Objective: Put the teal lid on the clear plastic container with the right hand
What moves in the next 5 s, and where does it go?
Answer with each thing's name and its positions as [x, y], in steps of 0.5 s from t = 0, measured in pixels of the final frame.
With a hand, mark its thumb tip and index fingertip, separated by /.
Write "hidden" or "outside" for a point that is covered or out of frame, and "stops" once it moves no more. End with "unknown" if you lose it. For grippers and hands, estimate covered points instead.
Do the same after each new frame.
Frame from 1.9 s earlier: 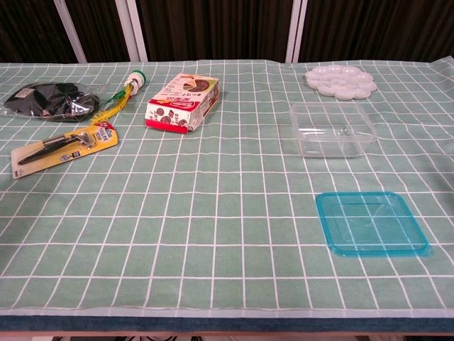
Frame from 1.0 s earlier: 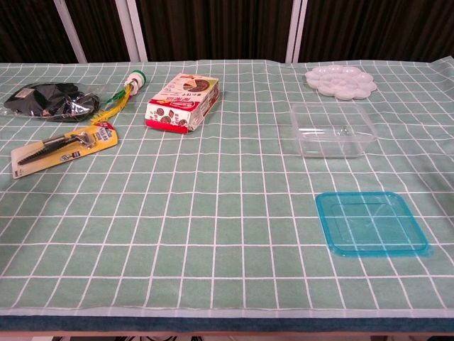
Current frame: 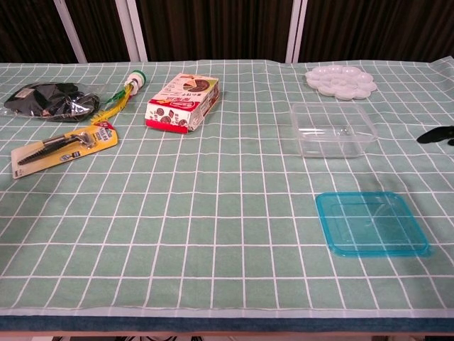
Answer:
right robot hand: [453, 231]/[417, 141] [387, 263]/[348, 174] [379, 253]/[347, 170] [380, 259]/[348, 175] [381, 260]/[348, 177] [382, 263]/[348, 180] [378, 263]/[345, 180] [372, 260]/[338, 179] [371, 259]/[337, 178] stops

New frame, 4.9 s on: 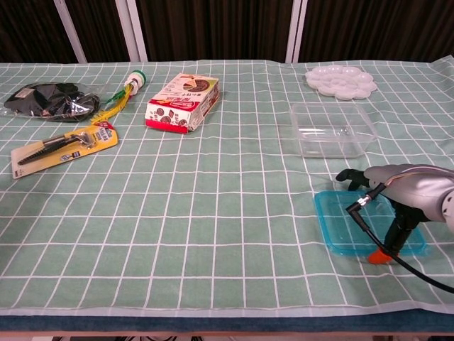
teal plastic lid: [369, 222] [367, 220] [371, 209] [381, 166] [383, 102] [359, 89] [335, 96] [329, 104] [331, 109] [337, 112] [338, 114]
right robot hand: [368, 260]/[336, 179] [365, 257]/[336, 178] [371, 247]/[339, 165] [382, 204]/[348, 121] [382, 136]/[352, 63] [355, 118]/[332, 57] [330, 122]/[309, 65] [325, 130]/[303, 72] [329, 134]/[306, 77] [333, 139]/[310, 81] [334, 140]/[313, 83]

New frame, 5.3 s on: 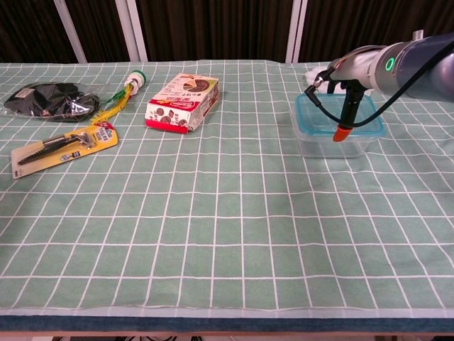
teal plastic lid: [338, 114] [335, 118] stops
right robot hand: [334, 141]/[314, 84] [331, 143]/[312, 86] [329, 144]/[310, 88] [329, 145]/[310, 89] [329, 146]/[311, 89] [330, 142]/[311, 87] [334, 132]/[317, 86] [345, 116]/[336, 94] [356, 114]/[357, 109] [360, 128]/[362, 123] [358, 136]/[360, 132]

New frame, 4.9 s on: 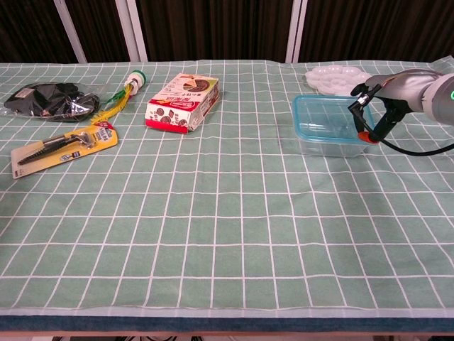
right robot hand: [358, 135]/[360, 131] [355, 138]/[357, 134] [344, 104]/[346, 100] [341, 98]/[344, 95] [345, 107]/[348, 104] [340, 105]/[344, 101] [314, 89]/[318, 86] [300, 96]/[303, 92] [298, 102]/[300, 98] [299, 107]/[302, 103] [301, 102]/[303, 98]

